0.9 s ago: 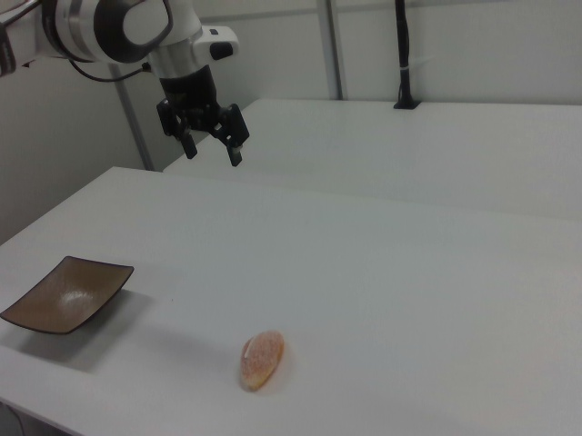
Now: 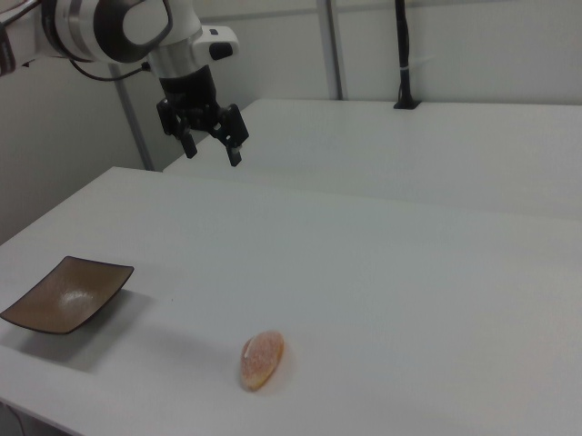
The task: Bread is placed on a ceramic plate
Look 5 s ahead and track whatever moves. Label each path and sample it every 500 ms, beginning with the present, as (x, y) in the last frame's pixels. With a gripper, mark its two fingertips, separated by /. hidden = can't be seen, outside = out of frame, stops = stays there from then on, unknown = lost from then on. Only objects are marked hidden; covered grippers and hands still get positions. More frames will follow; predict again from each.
oval bread roll: (262, 360) (262, 360) (262, 360) (262, 360) (262, 360) (262, 360) (262, 360) (263, 360) (264, 360) (258, 326) (250, 284)
gripper: (236, 164)/(196, 157) (235, 172)/(194, 165) (212, 224)/(172, 215) (219, 294)/(176, 289) (248, 324)/(201, 321) (278, 337)/(232, 335) (284, 349)/(239, 348) (285, 360)/(240, 359) (280, 364)/(247, 364) (270, 359)/(258, 359) (257, 299)/(247, 297)

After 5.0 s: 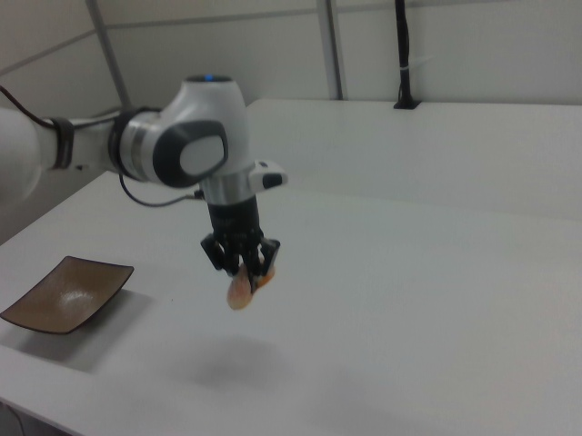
oval bread roll: (249, 281) (202, 255) (158, 236) (126, 256) (94, 275) (67, 292) (69, 296) stops
gripper: (255, 293)/(245, 292) (227, 255)/(217, 253) (155, 241)/(145, 239) (82, 246)/(72, 245) (67, 270)/(57, 270) (72, 299)/(62, 299) (86, 302)/(53, 300) (89, 259)/(52, 256) (115, 185)/(80, 179) (172, 164)/(139, 153) (218, 173)/(178, 166)

